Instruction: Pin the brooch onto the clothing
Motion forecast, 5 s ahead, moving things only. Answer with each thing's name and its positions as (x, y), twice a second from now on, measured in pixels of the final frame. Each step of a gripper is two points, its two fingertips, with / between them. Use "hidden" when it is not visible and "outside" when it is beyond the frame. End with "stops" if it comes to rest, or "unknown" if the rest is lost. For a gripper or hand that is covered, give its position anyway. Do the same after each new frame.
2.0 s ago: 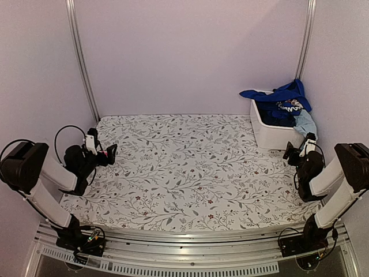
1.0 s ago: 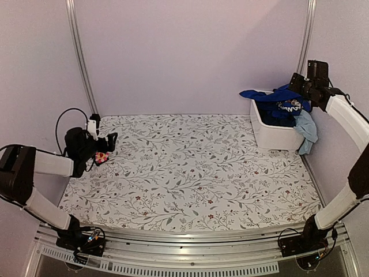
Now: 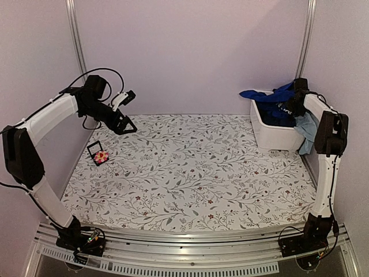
blue panda T-shirt: (285, 100) (267, 92) (212, 93) (186, 170) (187, 167) (187, 167) (187, 166) (188, 164) (188, 162) (185, 157) (167, 140)
robot's left gripper: (126, 121)/(137, 130) (125, 117)/(134, 128) (106, 112)/(116, 126) (121, 145)/(127, 161) (152, 182)/(151, 200) (171, 196)/(168, 216) (165, 198)/(165, 198) (160, 192)/(160, 192) (158, 186)/(158, 186) (152, 166)/(152, 166) (114, 76)/(114, 76)
robot's right gripper: (295, 109)/(295, 109) (289, 65)/(290, 65) (228, 41)/(228, 41) (194, 124)/(203, 128) (218, 151)/(231, 153) (228, 166)/(238, 167) (215, 154)/(225, 155) (202, 154)/(210, 156) (210, 157)/(219, 159) (212, 157)/(212, 157) (217, 89)/(217, 89)

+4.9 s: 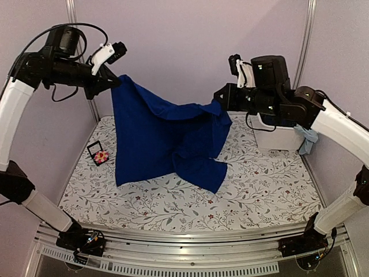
blue panda T-shirt: (167, 140) (167, 144) (190, 96) (185, 134) (182, 145) (182, 145) (182, 146) (183, 154) (185, 161) stops
robot's left gripper: (121, 84)/(121, 84) (123, 80)/(123, 80) (118, 38)/(118, 38) (124, 146)/(126, 156) (117, 162)/(117, 177) (115, 159)/(115, 173) (116, 165)/(116, 165) (114, 172)/(114, 172) (112, 180)/(112, 180) (111, 178)/(111, 178) (112, 183)/(112, 198)
robot's right gripper: (215, 96)/(215, 96) (227, 67)/(227, 67) (254, 14)/(254, 14) (206, 156)/(212, 154) (219, 169)/(231, 169) (215, 177)/(224, 176) (219, 178)/(219, 178) (233, 211)/(233, 210) (227, 202)/(239, 202) (235, 201)/(235, 200) (234, 192)/(234, 192)

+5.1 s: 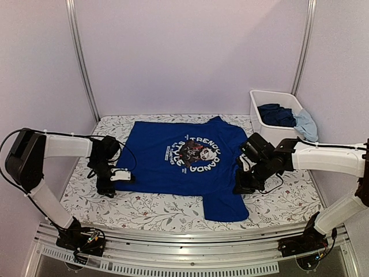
blue panda T-shirt: (186, 162) (187, 157) (188, 151) (191, 113) (188, 138) (185, 164) (184, 163) (184, 159) stops
robot's left gripper: (112, 183)/(112, 197) (113, 180)/(114, 182) (114, 173)/(114, 173) (116, 45)/(117, 45) (118, 78)/(118, 79) (110, 176)/(110, 176) (108, 176)/(108, 177) (113, 166)/(113, 166) (115, 166)/(115, 167) stops
robot's right gripper: (234, 192)/(234, 192) (236, 186)/(236, 186) (240, 174)/(240, 174) (255, 34)/(255, 34) (250, 61)/(250, 61) (230, 195)/(230, 195) (221, 179)/(221, 179) (222, 164)/(223, 165) (222, 172)/(230, 174) (236, 169)/(245, 171) (237, 179)/(238, 179)

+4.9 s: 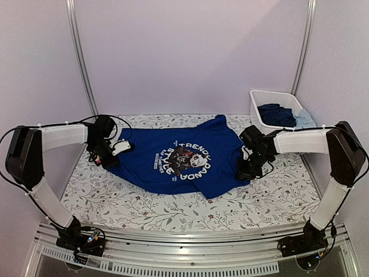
blue panda T-shirt: (184, 159) (184, 159) (186, 167) (186, 170) (182, 171) (182, 170) (183, 166) (183, 165) (180, 170) stops
robot's left gripper: (116, 165)/(116, 165) (116, 165)/(116, 165) (113, 173)/(113, 174) (108, 184)/(108, 186) (110, 165)/(112, 172) (113, 172)/(115, 177) (115, 169)/(118, 175) (116, 182)/(118, 187) (110, 187)/(112, 193) (109, 179)/(112, 185) (113, 178)/(116, 183)
robot's right gripper: (236, 178)/(240, 179) (237, 181)/(237, 181) (233, 216)/(233, 216) (233, 228)/(237, 230) (244, 182)/(249, 183) (245, 170)/(247, 171) (245, 165)/(247, 165) (213, 194)/(213, 194) (188, 221)/(188, 221) (210, 191)/(210, 191) (238, 185)/(239, 185)

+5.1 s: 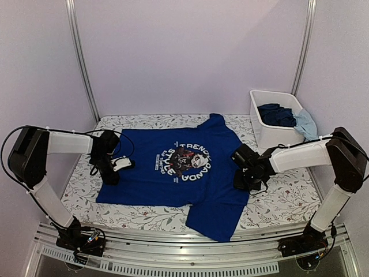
robot's left gripper: (113, 178)/(116, 184) (117, 170)/(120, 176) (130, 137)/(135, 142) (130, 147)/(135, 152) (129, 150)/(134, 155) (129, 151)/(134, 157) (132, 150)/(136, 156) (140, 139)/(144, 145) (139, 142)/(144, 148) (127, 158)/(131, 165) (125, 159)/(129, 167)
robot's right gripper: (242, 187)/(242, 187) (242, 172)/(242, 173) (228, 106)/(232, 107) (217, 107)/(228, 113) (220, 117)/(227, 123) (221, 120)/(221, 120) (215, 113)/(215, 113) (196, 142)/(198, 143) (197, 133)/(203, 132) (210, 146)/(218, 141) (200, 140)/(204, 132)

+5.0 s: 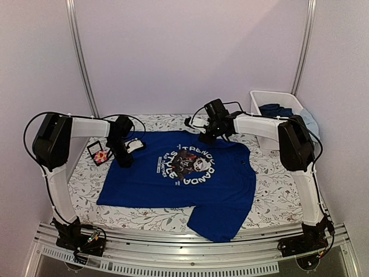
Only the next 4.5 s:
robot's left gripper: (124, 159)/(129, 167) (124, 159)/(129, 167) (124, 159)/(128, 166) (124, 158)/(128, 166) (124, 158)/(128, 166) (130, 134)/(135, 141) (132, 133)/(137, 140) (124, 134)/(129, 141) (112, 121)/(122, 133) (101, 152)/(108, 159)
robot's right gripper: (199, 140)/(203, 132) (200, 149)/(201, 147) (211, 132)/(211, 132) (230, 122)/(230, 122) (228, 126)/(234, 120) (228, 123)/(231, 122) (236, 166)/(236, 166) (237, 167)/(237, 167) (216, 143)/(226, 142) (200, 162)/(222, 156)

